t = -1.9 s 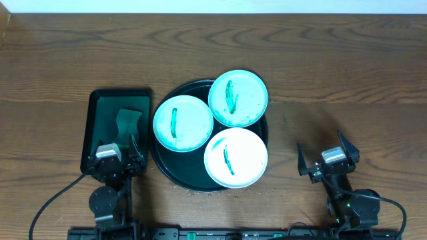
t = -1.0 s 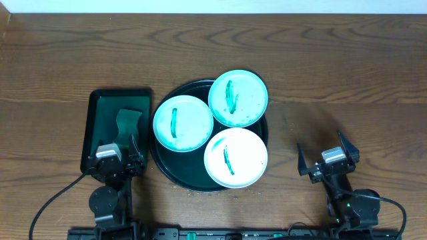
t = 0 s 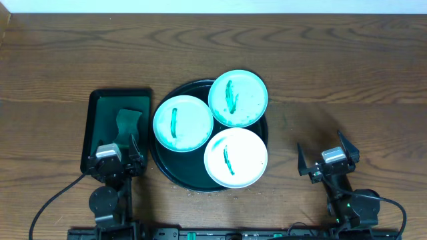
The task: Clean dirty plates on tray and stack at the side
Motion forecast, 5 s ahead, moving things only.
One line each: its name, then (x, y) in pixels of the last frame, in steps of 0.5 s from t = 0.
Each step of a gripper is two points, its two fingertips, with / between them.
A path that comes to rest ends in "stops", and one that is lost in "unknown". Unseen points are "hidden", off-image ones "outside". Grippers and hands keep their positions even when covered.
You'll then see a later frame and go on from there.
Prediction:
robot's left gripper: (103, 141)/(130, 135) (103, 141)/(130, 135) (103, 142)/(130, 135) (103, 141)/(130, 135) (103, 141)/(130, 135) (102, 142)/(130, 135) (88, 130)/(118, 122) (78, 109)/(109, 100) (94, 98)/(121, 90) (96, 105)/(123, 97) (85, 115)/(111, 103)
robot's right gripper: (299, 143)/(336, 131) (299, 143)/(336, 131) (299, 143)/(336, 131) (299, 142)/(336, 130) (303, 140)/(341, 130) (309, 137)/(348, 129) (312, 131)/(353, 124) (294, 90)/(328, 78) (264, 80)/(285, 77) (217, 97)/(227, 97) (207, 121)/(215, 121)

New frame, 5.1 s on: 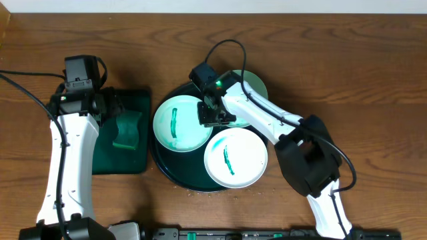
green sponge: (127, 129) (127, 129) (127, 130) (127, 130) (129, 127) (149, 119) (175, 127) (174, 125) (172, 123) (170, 121) (177, 124)
robot's left gripper: (84, 115)/(110, 103) (83, 115)/(108, 104) (102, 122)/(121, 117) (128, 132)/(133, 131) (128, 126)/(129, 126) (150, 117)/(152, 116) (174, 127)/(176, 126) (178, 129)/(180, 129) (173, 132)/(175, 131) (169, 122)/(171, 121) (180, 128)/(182, 128)

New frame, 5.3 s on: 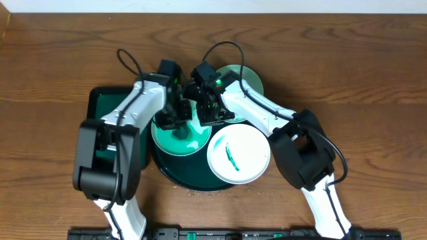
mint green plate: (181, 127) (181, 129) (181, 130) (181, 130) (179, 133) (185, 129) (195, 115) (199, 111) (212, 97) (262, 101) (299, 113)
mint green plate: (234, 93) (232, 92) (231, 91) (230, 91) (224, 90) (214, 87) stops
white plate: (239, 154) (240, 152) (241, 151) (240, 151) (241, 147) (242, 141) stops
green sponge: (181, 125) (176, 128) (171, 130) (165, 114) (145, 97) (120, 98) (114, 100) (106, 104) stops
robot's left gripper: (182, 125)/(184, 125) (171, 132)/(172, 131) (171, 128)/(173, 127) (176, 130)/(178, 129) (143, 80)/(145, 79) (113, 93)/(115, 92) (106, 94)/(107, 93) (98, 100)/(100, 99) stops
robot's right gripper: (210, 123)/(210, 123) (209, 123)/(209, 123) (210, 123)/(210, 123) (209, 123)/(209, 123) (208, 123)/(208, 123) (205, 117)/(205, 117) (219, 101)/(219, 101) (210, 96)/(210, 96) (215, 102)/(215, 102) (333, 85)/(333, 85) (322, 121)/(332, 124)

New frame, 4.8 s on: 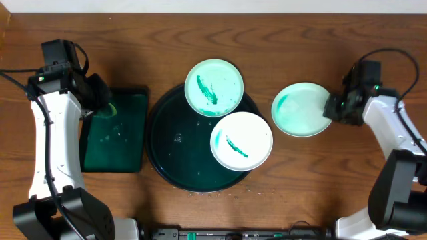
white plate: (242, 141) (242, 141) (242, 141) (238, 139) (219, 140) (195, 152) (195, 152) (194, 152) (191, 148) (189, 146) (191, 145)
green sponge: (105, 105) (107, 105) (112, 105) (116, 105) (117, 106) (117, 106) (118, 106) (125, 106) (148, 119) (172, 136) (189, 147)
robot's left gripper: (98, 101)/(100, 100) (98, 101)/(100, 100) (110, 100)/(111, 99) (111, 101)/(113, 100) (111, 101)/(113, 100) (111, 101)/(113, 100) (111, 101)/(113, 100) (120, 98)/(122, 97) (142, 110)/(144, 109) (178, 142)/(180, 141) (192, 146)/(194, 146)
robot's right gripper: (332, 113)/(332, 113) (318, 121)/(333, 126) (267, 129)/(278, 127) (268, 132)/(268, 132) (236, 127)/(236, 127) (218, 144)/(226, 143) (220, 138)/(227, 134) (221, 137)/(221, 137) stops

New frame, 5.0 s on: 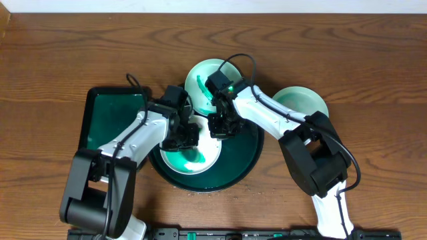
green sponge: (190, 148) (188, 148) (189, 147) (194, 146) (177, 145) (193, 146) (180, 144) (186, 148) (191, 143) (178, 144) (170, 139)
robot's left gripper: (194, 147)/(196, 146) (184, 147)/(186, 146) (195, 150)/(196, 150) (190, 139)/(192, 139) (180, 143)/(182, 143) (201, 138)/(203, 138) (171, 140)/(173, 140) (189, 147)/(191, 147) (194, 138)/(195, 138) (175, 145)/(177, 144) (171, 142)/(173, 142)

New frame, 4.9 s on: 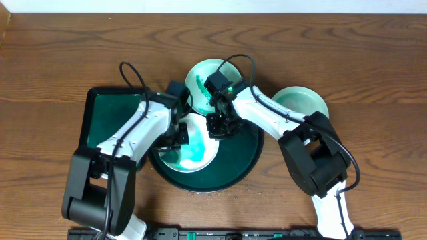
white plate: (188, 143) (188, 143) (188, 143) (208, 127) (214, 116) (218, 107) (214, 133) (262, 91) (322, 99) (314, 104) (305, 109)
green sponge: (171, 148) (159, 119) (139, 117) stops
robot's left gripper: (171, 150)/(173, 149) (148, 114)/(150, 113) (137, 113)/(139, 113) stops
robot's right gripper: (218, 139)/(218, 139) (215, 139)/(220, 139) (217, 139)/(217, 139) (236, 118)/(236, 118) (233, 106)/(233, 106) (230, 103)/(230, 103) (239, 110)/(239, 110) (300, 86)/(300, 86) (353, 107)/(353, 107) (320, 113)/(330, 117) (302, 84)/(322, 86)

